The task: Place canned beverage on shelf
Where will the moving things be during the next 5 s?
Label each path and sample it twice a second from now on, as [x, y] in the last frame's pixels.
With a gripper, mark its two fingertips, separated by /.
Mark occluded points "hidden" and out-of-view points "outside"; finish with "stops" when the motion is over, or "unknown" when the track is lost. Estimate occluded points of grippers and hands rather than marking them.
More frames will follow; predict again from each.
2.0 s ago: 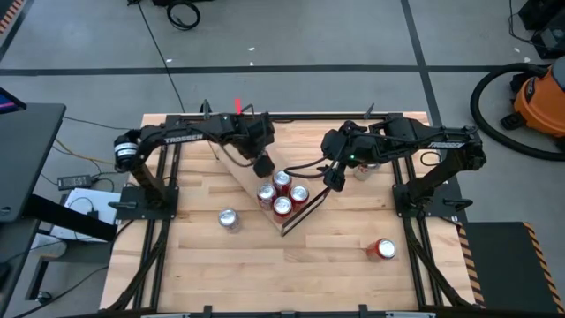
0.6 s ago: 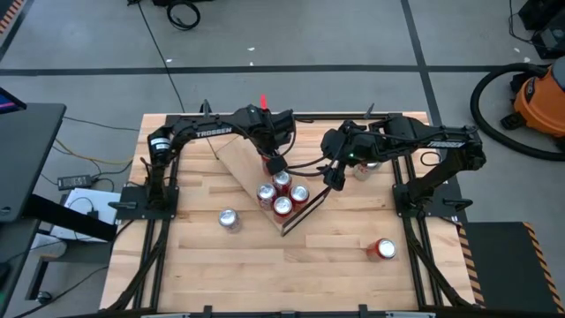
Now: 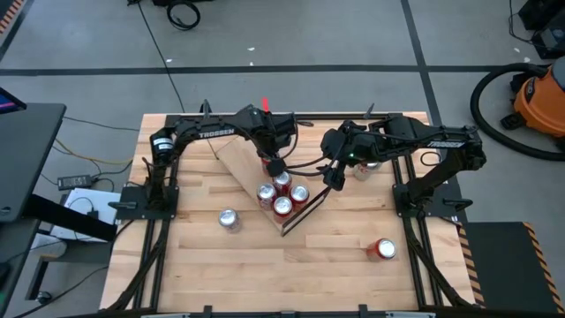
robot's left gripper: [268, 153]/[276, 169] [267, 149]/[277, 167] [269, 136]/[279, 154] [256, 122]/[267, 139] [253, 133]/[264, 150] [257, 137]/[267, 153] [260, 138]/[269, 156] [272, 127]/[280, 146] [282, 144]/[288, 168] [269, 152]/[276, 177] [269, 152]/[276, 177]
robot's right gripper: [317, 168]/[326, 147] [317, 168]/[325, 147] [317, 168]/[325, 147] [316, 168]/[325, 147] [316, 168]/[325, 147] [316, 168]/[325, 147] [316, 168]/[325, 147] [330, 189]/[335, 166] [351, 227]/[353, 203] [371, 243]/[385, 226] [375, 248]/[393, 237]

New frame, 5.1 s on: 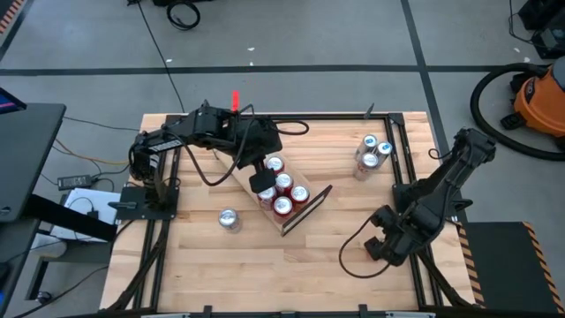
bright red soda can: hidden [380, 250] [380, 251] [370, 252] [357, 232] [346, 210] [344, 198] [337, 191] [324, 188] [360, 261] [393, 261]
robot's left gripper: [269, 152]/[276, 177] [269, 152]/[276, 177] [270, 155]/[276, 180] [268, 155]/[273, 180] [271, 180]/[268, 205] [294, 170]/[291, 199] [300, 171]/[296, 197] [297, 177]/[294, 201] [287, 179]/[288, 200] [276, 188]/[272, 210] [322, 258]/[318, 279]
robot's right gripper: [375, 250]/[394, 240] [372, 256]/[390, 248] [373, 263]/[386, 249] [368, 261]/[374, 242] [358, 242]/[359, 219] [349, 222]/[352, 198] [346, 205]/[352, 182] [342, 206]/[346, 182] [322, 198]/[324, 172] [348, 202]/[352, 180] [363, 232]/[371, 213]

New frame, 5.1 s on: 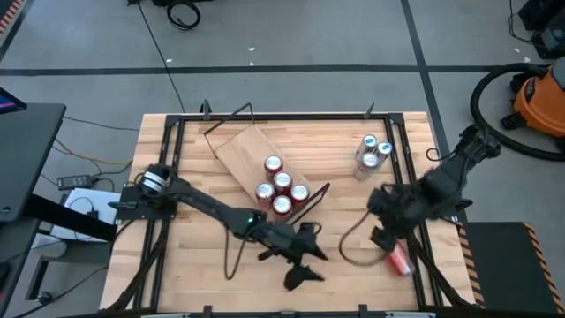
bright red soda can: [399, 259] [400, 255] [401, 251] [401, 250] [394, 259] [391, 263] [389, 265] [385, 258] [374, 249] [365, 242] [357, 234]
robot's left gripper: [328, 258]/[325, 279] [333, 227]/[331, 247] [320, 201]/[318, 221] [305, 174]/[302, 196] [294, 164]/[292, 185] [291, 173]/[289, 193] [289, 178]/[286, 198] [287, 183]/[284, 204] [302, 228]/[300, 249] [316, 250]/[319, 268] [322, 244]/[327, 262]
robot's right gripper: [370, 239]/[379, 220] [395, 239]/[412, 228] [396, 240]/[414, 230] [387, 243]/[406, 235] [378, 251]/[396, 243] [373, 259]/[391, 250] [370, 260]/[385, 251] [364, 248]/[379, 241] [354, 236]/[369, 231] [350, 230]/[364, 224] [341, 218]/[354, 212]

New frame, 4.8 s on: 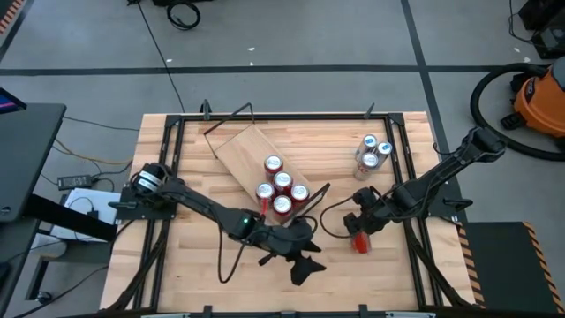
bright red soda can: [360, 238] [352, 230] [352, 220] [352, 209] [351, 199] [351, 189] [345, 184] [340, 183] [335, 185] [331, 186] [321, 182]
robot's left gripper: [321, 250]/[325, 268] [323, 240]/[329, 257] [324, 237]/[329, 255] [322, 234]/[326, 252] [313, 208]/[317, 228] [302, 198]/[308, 217] [315, 188]/[323, 206] [323, 176]/[332, 199] [330, 170]/[338, 196] [332, 177]/[338, 201] [332, 178]/[337, 197]
robot's right gripper: [344, 223]/[358, 217] [341, 217]/[353, 210] [341, 212]/[352, 201] [341, 208]/[351, 197] [340, 193]/[353, 182] [340, 189]/[350, 175] [337, 180]/[346, 165] [334, 179]/[343, 164] [329, 182]/[337, 166] [324, 183]/[332, 167] [324, 184]/[332, 167]

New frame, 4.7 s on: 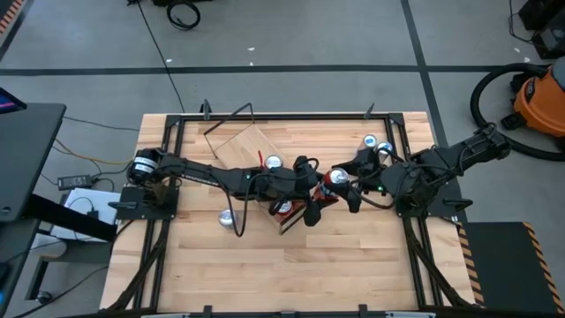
bright red soda can: [331, 185] [314, 179] [297, 173] [280, 166] [264, 168] [248, 171] [237, 171] [242, 169] [246, 170] [249, 174] [249, 175]
robot's left gripper: [332, 178]/[337, 199] [331, 177]/[337, 196] [314, 162]/[323, 180] [279, 159]/[289, 176] [252, 161]/[262, 175] [245, 164]/[254, 178] [238, 163]/[246, 177] [244, 162]/[251, 176] [248, 163]/[255, 177] [252, 169]/[258, 183] [251, 169]/[259, 185]
robot's right gripper: [324, 183]/[332, 167] [322, 185]/[331, 166] [334, 163]/[343, 141] [338, 164]/[347, 143] [339, 164]/[349, 145] [339, 163]/[350, 146] [340, 157]/[353, 143] stops

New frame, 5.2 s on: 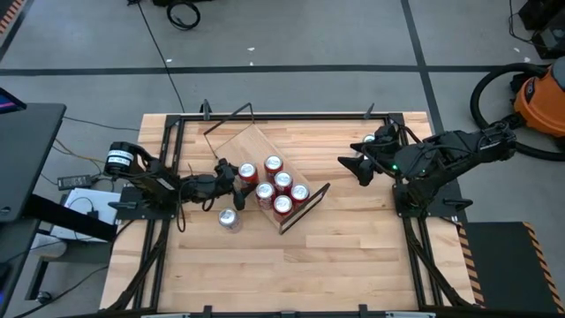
robot's left gripper: [251, 169]/[259, 185] [250, 168]/[258, 185] [248, 166]/[255, 182] [246, 161]/[253, 177] [246, 144]/[257, 159] [231, 147]/[241, 156] [223, 156]/[234, 157] [233, 166]/[242, 166] [235, 169]/[243, 169] [238, 173]/[246, 173] [240, 171]/[248, 172]

